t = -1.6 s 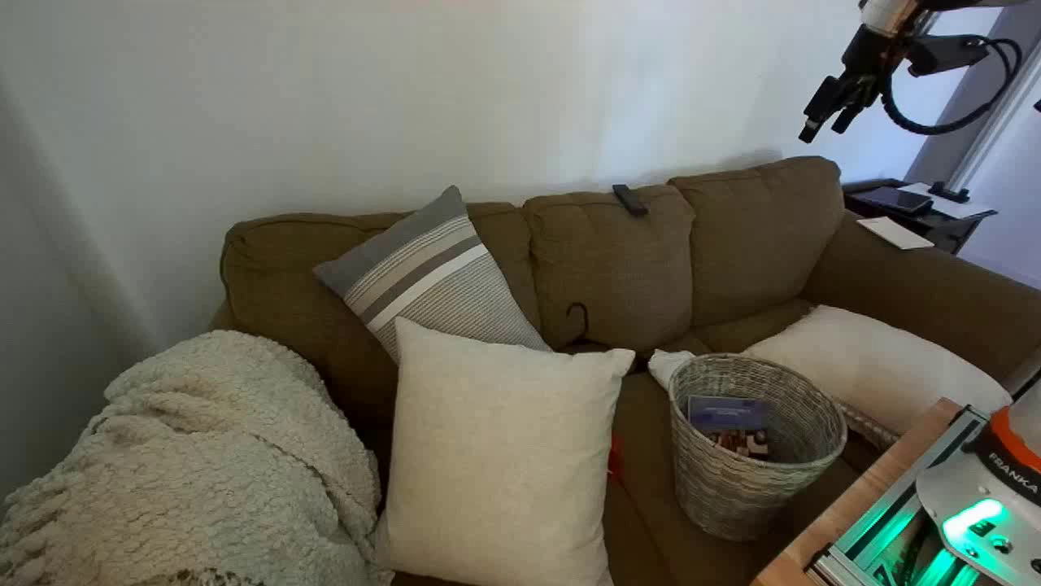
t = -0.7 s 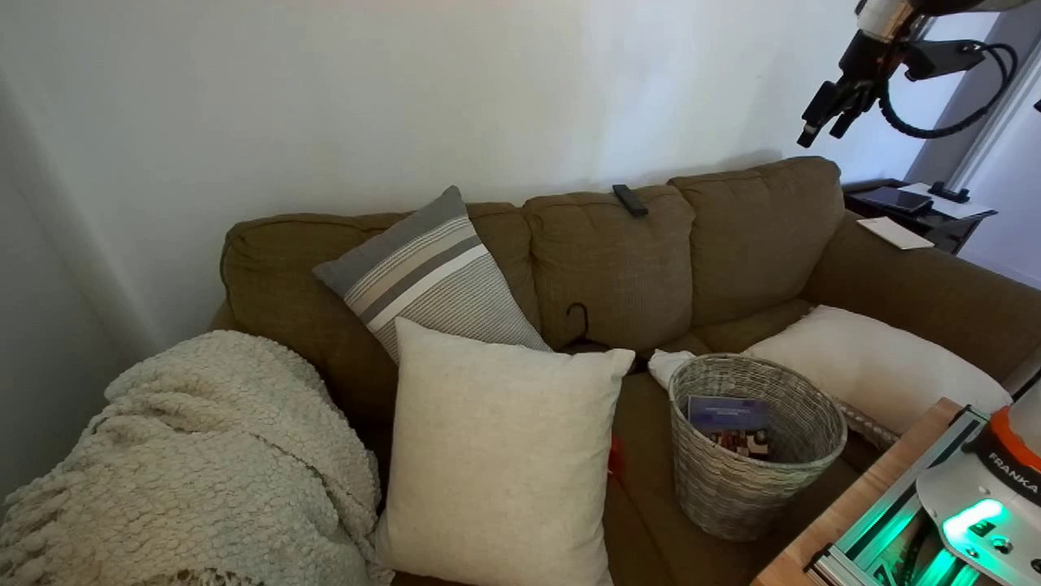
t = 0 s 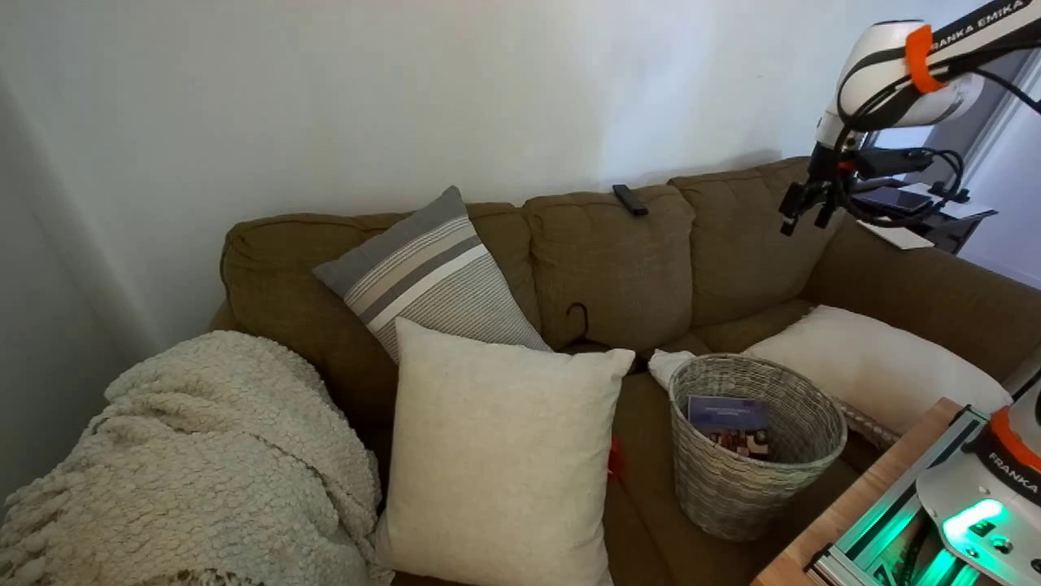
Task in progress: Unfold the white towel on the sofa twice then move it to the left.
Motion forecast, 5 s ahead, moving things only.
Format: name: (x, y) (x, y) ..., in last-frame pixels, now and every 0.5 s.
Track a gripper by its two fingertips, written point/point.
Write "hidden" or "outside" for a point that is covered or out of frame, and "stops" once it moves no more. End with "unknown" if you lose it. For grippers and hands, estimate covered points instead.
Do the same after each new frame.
gripper: (818, 227)/(788, 234) (829, 270)/(798, 279) (825, 269)/(794, 277) (784, 308)/(764, 314) (765, 334)/(747, 341) (765, 330)/(747, 337) (765, 330)/(747, 337) (762, 330)/(744, 337) (755, 333)/(737, 339) (748, 332)/(731, 338) (739, 343)/(721, 348)

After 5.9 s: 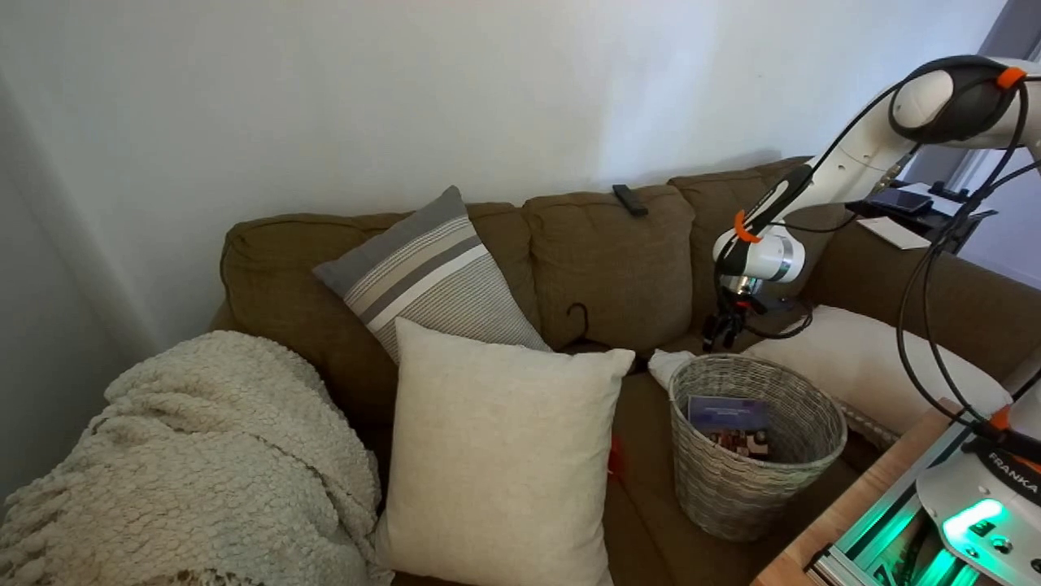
gripper: (727, 347)/(709, 352) (712, 359)/(696, 364) (694, 364)/(685, 369) (688, 368)/(687, 369) (684, 368)/(683, 368) (663, 379)/(660, 381) (687, 350)/(678, 357) (728, 337)/(719, 348) (721, 351)/(712, 362) (711, 372)/(705, 379) (703, 371)/(700, 375)

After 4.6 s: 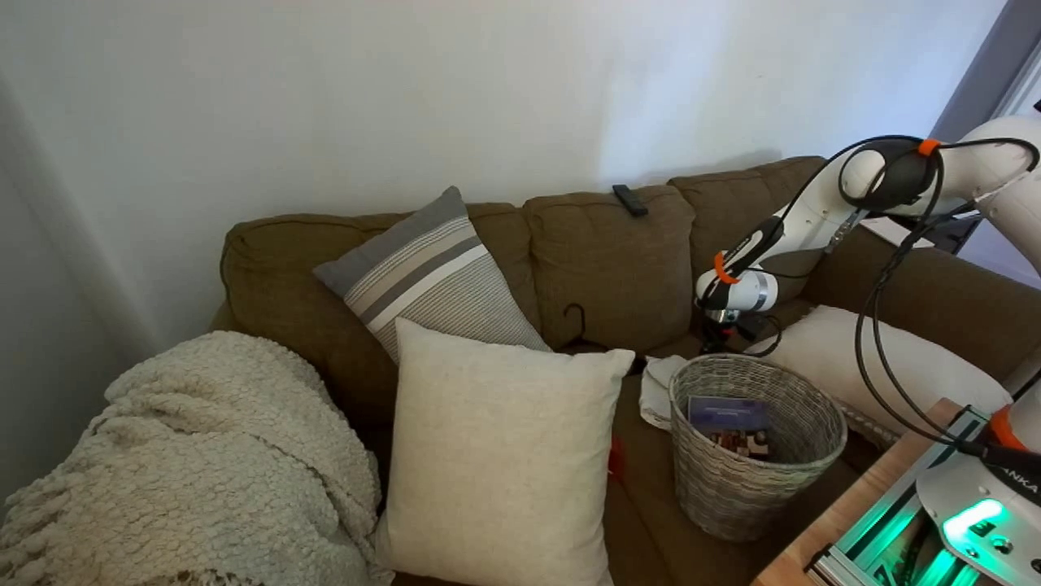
white towel: (675, 392) (675, 392) (675, 392) (675, 392) (675, 392) (675, 392) (675, 392) (675, 392) (675, 392) (694, 371) (713, 350)
gripper: (710, 372)/(703, 379) (702, 369)/(699, 373) (706, 357)/(698, 366) (703, 365)/(697, 372) (701, 370)/(699, 372) (705, 357)/(697, 366) (706, 363)/(697, 371) (702, 367)/(699, 370) (701, 368)/(700, 369) (737, 301)/(736, 301) (785, 272)/(777, 278)

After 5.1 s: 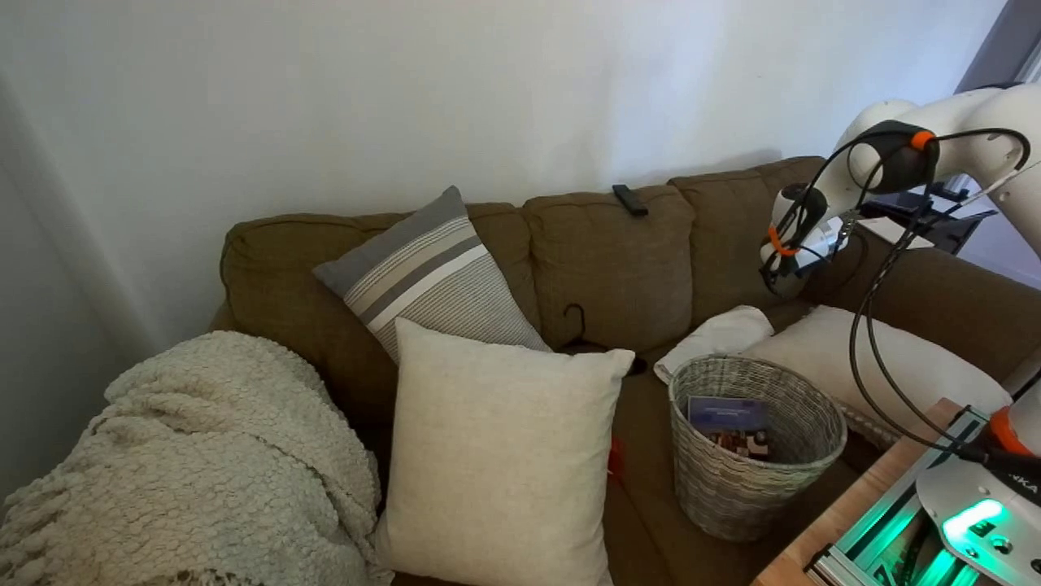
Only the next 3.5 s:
gripper: (783, 274)/(773, 281) (741, 308)/(724, 324) (725, 357)/(714, 374) (692, 351)/(679, 369) (681, 357)/(662, 373) (678, 367)/(659, 382) (666, 374)/(656, 383) (649, 381)/(648, 382)

